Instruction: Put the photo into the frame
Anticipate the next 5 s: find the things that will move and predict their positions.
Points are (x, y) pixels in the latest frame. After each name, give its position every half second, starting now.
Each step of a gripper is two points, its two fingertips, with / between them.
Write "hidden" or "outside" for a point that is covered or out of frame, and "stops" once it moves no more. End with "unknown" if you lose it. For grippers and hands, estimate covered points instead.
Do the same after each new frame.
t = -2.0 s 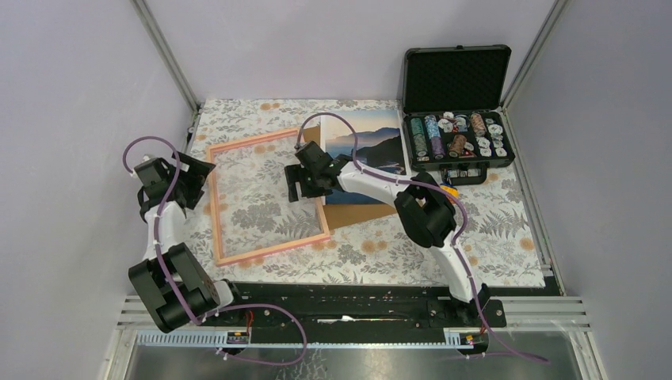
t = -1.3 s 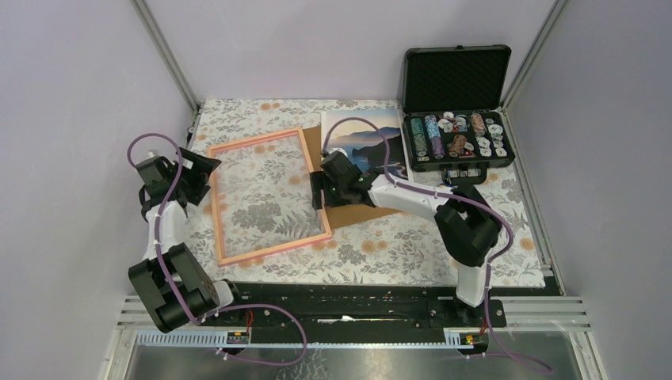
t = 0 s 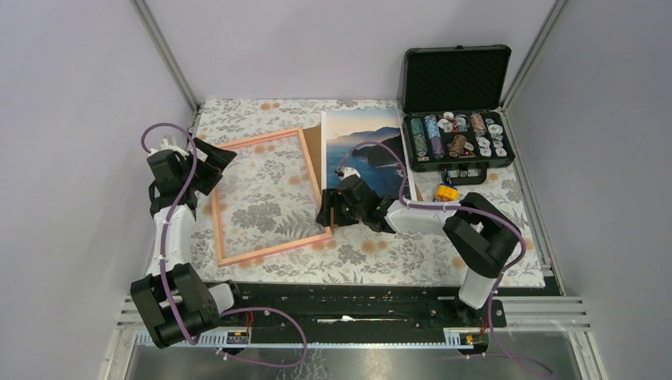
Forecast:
robot's left gripper: (221, 174)/(234, 153) (225, 173)/(238, 153) (229, 171)/(244, 152) (301, 176)/(323, 168) (322, 195)/(348, 189) (319, 191)/(344, 183) (317, 197)/(343, 189) (320, 199)/(346, 192) (321, 199)/(347, 191) (328, 194)/(350, 182) (326, 188)/(342, 172)
robot's right gripper: (317, 220)/(335, 218) (310, 224)/(322, 223) (330, 208)/(348, 210) (389, 186)/(407, 192) (402, 189)/(417, 197) (399, 189)/(414, 197) (397, 190)/(413, 196) (396, 190)/(412, 196) (395, 189)/(411, 194) stops

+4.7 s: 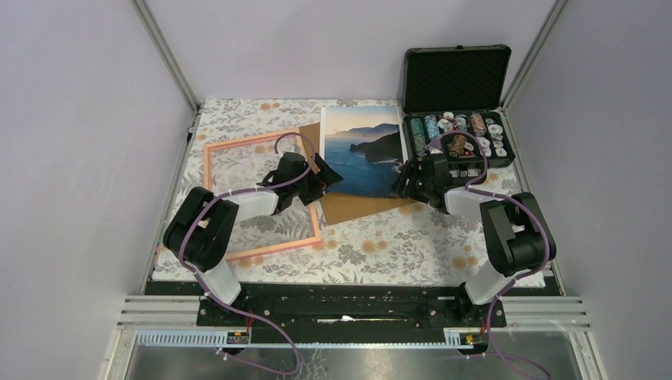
coastal landscape photo: (363, 151) (364, 148) (363, 150) (363, 149) (344, 155) (273, 170) (236, 182) (266, 188) (255, 190) stops
robot's left gripper: (323, 193)/(341, 178) (325, 181)/(342, 165) (325, 173)/(339, 159) (331, 166)/(331, 165) (312, 159)/(312, 159) (227, 140)/(227, 140) (262, 170)/(262, 170) (294, 195)/(294, 195) (287, 204)/(287, 204) (285, 198)/(285, 198) (278, 197)/(297, 203)

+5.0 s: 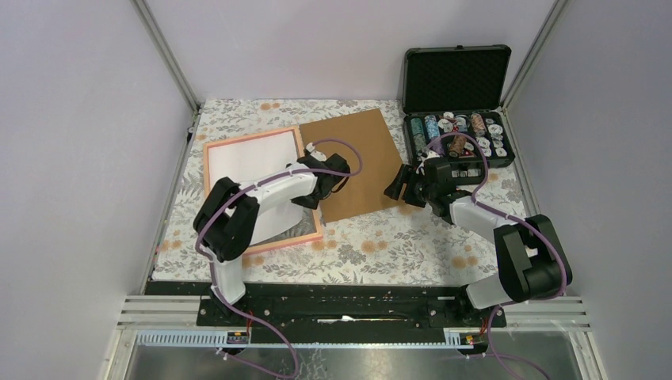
brown backing board: (355, 164) (355, 164) (355, 164) (355, 164) (355, 164) (355, 164) (355, 164) (355, 164) (354, 164) (351, 165) (333, 166)
robot's left gripper: (278, 197)/(298, 203) (285, 192)/(316, 198) (316, 207)/(342, 207) (290, 198)/(314, 196) (280, 204)/(306, 200) (302, 213)/(328, 205) (309, 213)/(334, 204) (319, 216)/(345, 210) (323, 215)/(349, 208) (329, 215)/(354, 210) (312, 210)/(335, 202)
robot's right gripper: (385, 192)/(401, 196) (383, 201)/(402, 204) (371, 219)/(388, 221) (324, 224)/(337, 226) (302, 228)/(318, 228) (375, 199)/(398, 203) (395, 189)/(417, 196) (398, 189)/(419, 194) (395, 188)/(416, 192) (397, 188)/(417, 192) (366, 200)/(386, 202)

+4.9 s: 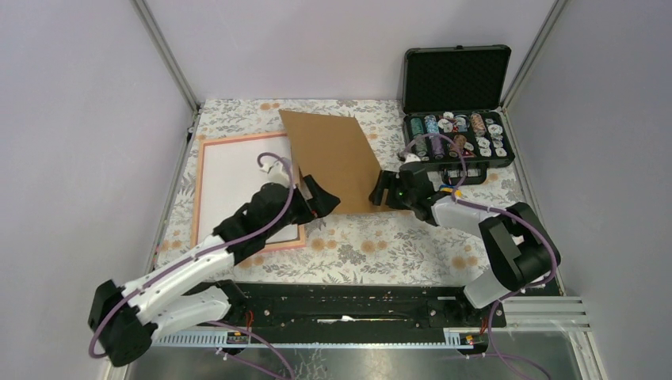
brown backing board: (335, 164) (322, 177) (322, 178) (322, 178) (321, 175) (324, 169) (321, 161) stops
robot's left gripper: (317, 206)/(339, 199) (294, 230)/(320, 221) (285, 227)/(311, 217) (280, 218)/(296, 205) (288, 220)/(296, 211) (294, 207)/(294, 207) (291, 186)/(291, 186) stops
robot's right gripper: (369, 198)/(389, 201) (356, 208)/(375, 209) (355, 208)/(374, 209) (355, 209)/(374, 209) (350, 208)/(369, 208) (350, 207)/(369, 206) (365, 215)/(388, 209) (331, 232)/(353, 212) (316, 223)/(334, 206) (315, 213)/(328, 202) (324, 206)/(328, 202)

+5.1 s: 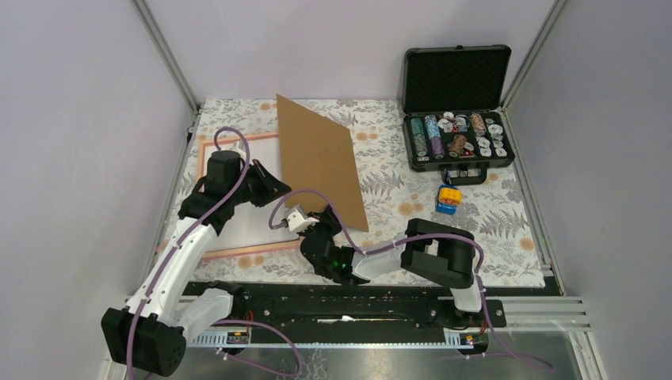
pink wooden picture frame: (248, 193) (248, 193) (248, 193) (248, 193) (248, 193) (248, 193) (248, 193) (252, 192) (275, 189) (291, 186) (291, 186)
coastal landscape photo: (248, 191) (248, 191) (248, 191) (248, 191) (248, 191) (248, 191) (248, 191) (252, 190) (275, 187) (291, 185) (291, 185)
brown backing board: (320, 165) (335, 150) (373, 140) (394, 139) (386, 155) (387, 149) (388, 150) (389, 150) (402, 133) (412, 124) (410, 131)
robot's left gripper: (289, 189)/(290, 188) (264, 175)/(288, 163) (272, 205)/(294, 194) (294, 236)/(317, 233) (294, 243)/(317, 243) (302, 236)/(325, 234) (296, 236)/(320, 233) (306, 235)/(327, 231) (345, 217)/(363, 211) (353, 193)/(376, 189) (265, 229)/(293, 216)
robot's right gripper: (327, 204)/(328, 204) (347, 186)/(347, 186) (388, 162)/(388, 162) (415, 164)/(415, 164) (410, 174)/(410, 174) (414, 168)/(414, 168) (415, 169)/(415, 169) (416, 169)/(416, 169) (425, 155)/(425, 155) (434, 149)/(434, 149) (432, 152)/(432, 152)

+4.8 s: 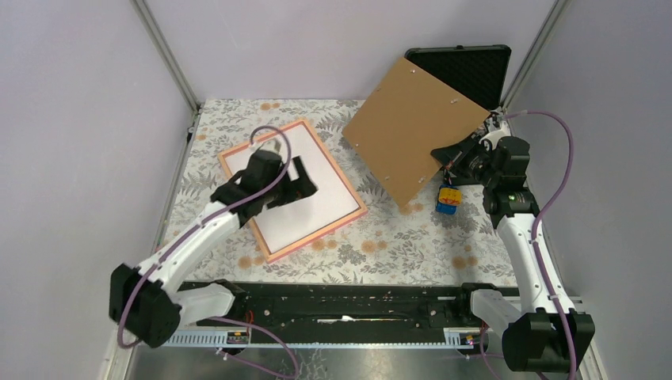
pink wooden picture frame: (291, 186) (291, 186) (291, 186) (300, 170) stops
coastal landscape photo: (291, 185) (291, 185) (291, 185) (300, 169) stops
brown backing board: (412, 130) (406, 133) (404, 130) (392, 125) (369, 145) (324, 164) (311, 160) (305, 160) (301, 161) stops
robot's left gripper: (289, 198)/(316, 189) (257, 245)/(281, 227) (259, 254)/(280, 232) (297, 244)/(318, 227) (279, 195)/(301, 180) (258, 126)/(279, 108) (234, 106)/(256, 88) (224, 114)/(248, 95) stops
robot's right gripper: (433, 151)/(433, 151) (430, 153)/(430, 153) (430, 153)/(430, 153) (424, 149)/(424, 149) (410, 159)/(410, 159) (353, 181)/(353, 181) (344, 174)/(344, 174) (335, 174)/(335, 174) (331, 175)/(331, 175) (328, 177)/(328, 177) (324, 171)/(327, 178)

